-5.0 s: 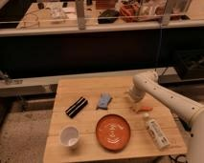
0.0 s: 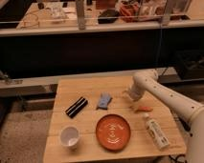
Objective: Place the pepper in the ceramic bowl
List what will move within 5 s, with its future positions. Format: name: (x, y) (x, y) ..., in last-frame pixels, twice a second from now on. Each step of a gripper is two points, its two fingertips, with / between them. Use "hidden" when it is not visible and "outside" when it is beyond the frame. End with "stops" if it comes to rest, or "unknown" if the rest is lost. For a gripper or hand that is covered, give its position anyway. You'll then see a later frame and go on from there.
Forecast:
robot's right gripper: (134, 110)/(123, 95) (134, 111)/(123, 95) (134, 111)/(123, 95) (133, 111)/(122, 95) (133, 111)/(122, 95) (133, 111)/(122, 95) (133, 111)/(121, 95) (132, 111)/(121, 96) (132, 111)/(120, 96) (131, 110)/(119, 96) (127, 107)/(121, 98)

